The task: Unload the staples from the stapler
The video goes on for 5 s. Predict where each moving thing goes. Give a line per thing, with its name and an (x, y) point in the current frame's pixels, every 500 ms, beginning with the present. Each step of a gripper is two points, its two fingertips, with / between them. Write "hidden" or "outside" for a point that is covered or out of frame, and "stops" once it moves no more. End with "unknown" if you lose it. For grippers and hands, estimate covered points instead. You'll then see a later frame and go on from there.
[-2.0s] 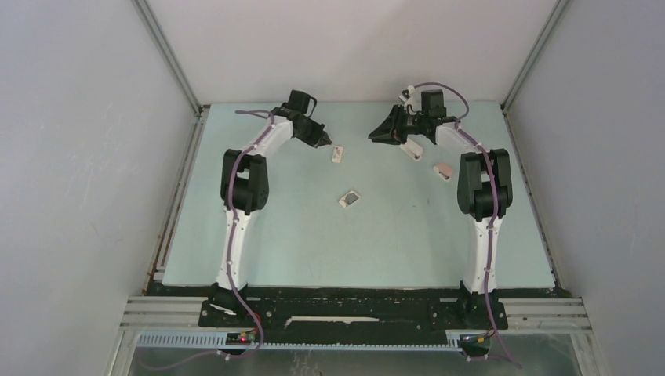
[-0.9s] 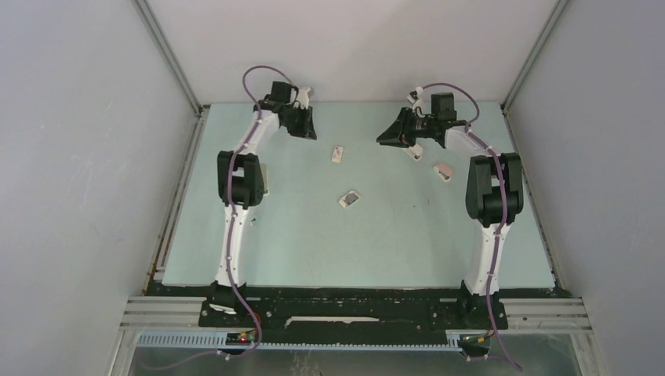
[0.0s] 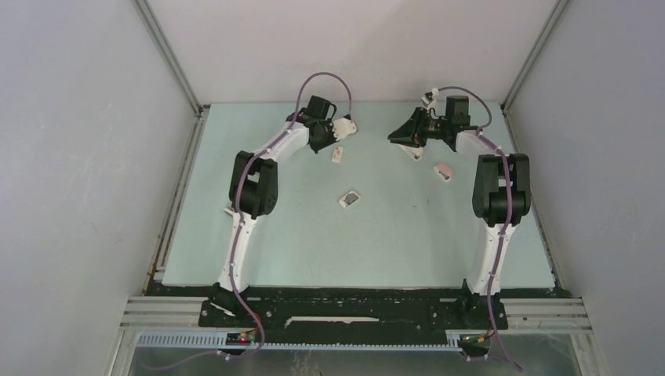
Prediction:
robot's left gripper: (322, 145)/(322, 146) (328, 143)/(329, 145) (333, 141)/(333, 144) (332, 134)/(335, 139) (312, 110)/(333, 121) (313, 116)/(335, 122) (317, 137)/(335, 136) (325, 145)/(338, 140) (329, 143)/(338, 138) (328, 144)/(335, 138) (332, 149)/(341, 141)
robot's right gripper: (390, 136)/(392, 139) (396, 134)/(398, 137) (397, 133)/(398, 136) (383, 143)/(387, 145) (362, 138)/(365, 138) (356, 148)/(358, 147) (357, 153)/(359, 153) (357, 157)/(359, 157) (358, 154)/(360, 154) (368, 143)/(370, 144) (373, 136)/(375, 137)

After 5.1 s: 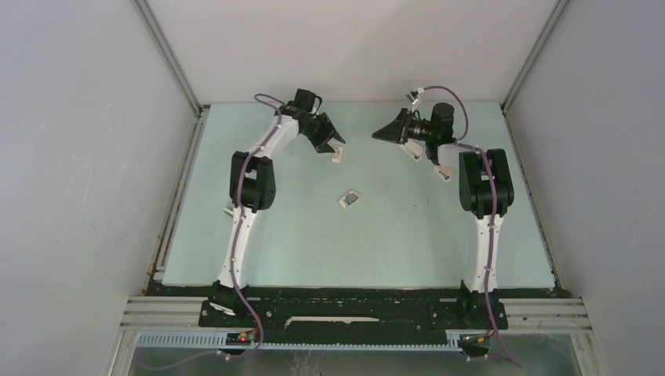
white staple box sleeve: (338, 154) (341, 154) (345, 155) (345, 155) (345, 155) (345, 155) (345, 155) (345, 155) (348, 158) (351, 164) (350, 168)
robot's left gripper: (335, 151)/(344, 142) (333, 154)/(342, 145) (332, 152)/(341, 144) (325, 152)/(334, 143) (322, 151)/(331, 143) (323, 148)/(331, 139) (323, 147)/(332, 137) (335, 149)/(342, 141) (345, 147)/(348, 143) (355, 156)/(358, 152) (357, 159)/(361, 154)
robot's right gripper: (374, 134)/(375, 135) (382, 125)/(383, 126) (383, 126)/(384, 126) (379, 132)/(380, 134) (367, 136)/(369, 137) (361, 144)/(363, 146) (360, 146)/(363, 148) (358, 145)/(362, 147) (365, 143)/(369, 145) (373, 141)/(377, 143) (375, 145)/(378, 148)

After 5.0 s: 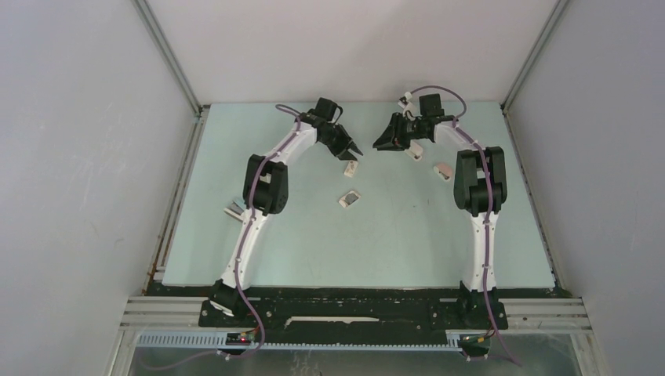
white staple box sleeve: (350, 168) (350, 168) (352, 171) (356, 177) (359, 181) (359, 181) (359, 181) (358, 181) (358, 182) (360, 187) (373, 181)
robot's left gripper: (357, 159)/(362, 154) (336, 145)/(345, 138) (343, 160)/(351, 155) (354, 176)/(362, 172) (346, 154)/(359, 149) (270, 141)/(299, 139) (275, 173)/(299, 169) (280, 173)/(302, 167) stops
robot's right gripper: (375, 145)/(378, 148) (374, 148)/(378, 150) (376, 148)/(380, 150) (379, 144)/(383, 146) (381, 151)/(386, 150) (377, 150)/(381, 145) (374, 162)/(381, 161) (366, 170)/(371, 171) (362, 176)/(364, 176) (367, 184)/(367, 184) (380, 174)/(380, 174)

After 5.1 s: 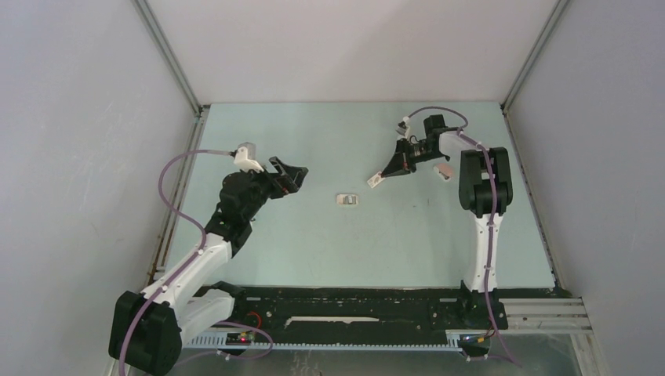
white staple box sleeve: (375, 180) (383, 191) (389, 198) (392, 197) stops
robot's left gripper: (284, 173)/(305, 168) (290, 170)/(310, 168) (296, 172)/(315, 172) (312, 175)/(333, 181) (311, 181)/(334, 189) (309, 169)/(331, 185) (324, 173)/(334, 200) (336, 186)/(337, 210) (339, 185)/(339, 208) (340, 180)/(340, 204) (340, 179)/(340, 203)
robot's right gripper: (381, 175)/(381, 175) (391, 187)/(391, 187) (397, 193)/(397, 193) (399, 193)/(399, 193) (400, 194)/(400, 194) (403, 191)/(409, 193) (406, 178)/(410, 174) (405, 187)/(402, 169) (407, 194)/(406, 179) stops

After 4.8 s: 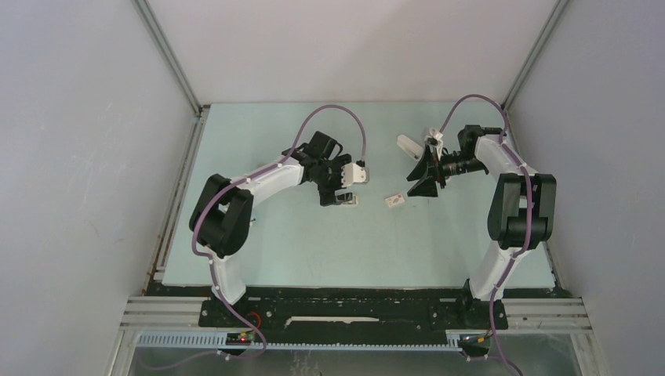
small tray of grey staples: (347, 199) (347, 199) (347, 199) (347, 199) (347, 199) (347, 199) (347, 199) (349, 201) (352, 206) (355, 215) (356, 218)
robot's left gripper: (340, 178)/(340, 203) (339, 178)/(340, 203) (340, 183)/(340, 205) (340, 186)/(343, 206) (339, 190)/(341, 208) (340, 192)/(341, 205) (343, 194)/(344, 206) (345, 198)/(346, 206) (351, 205)/(351, 212) (352, 215)/(354, 223) (352, 211)/(356, 226)
robot's right gripper: (408, 193)/(408, 179) (409, 194)/(409, 180) (411, 193)/(412, 179) (412, 192)/(412, 179) (414, 191)/(415, 178) (417, 190)/(419, 177) (420, 192)/(421, 179) (422, 194)/(423, 180) (422, 196)/(423, 182) stops

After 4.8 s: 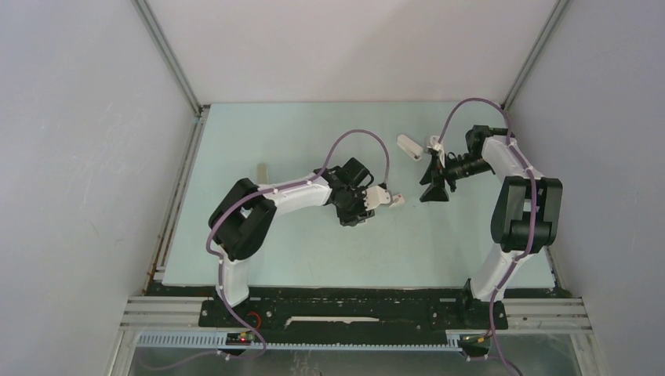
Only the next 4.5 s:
robot's left gripper: (353, 214)/(355, 225) (353, 198)/(358, 218) (339, 183)/(350, 206) (319, 166)/(341, 188) (309, 168)/(334, 186) (310, 167)/(334, 185) (315, 172)/(336, 193) (323, 184)/(340, 208) (329, 195)/(344, 218) (336, 200)/(348, 224)
robot's right gripper: (420, 199)/(420, 183) (420, 201)/(420, 184) (418, 202)/(416, 183) (413, 199)/(409, 179) (410, 198)/(405, 176) (409, 196)/(403, 174) (408, 198)/(400, 176) stops

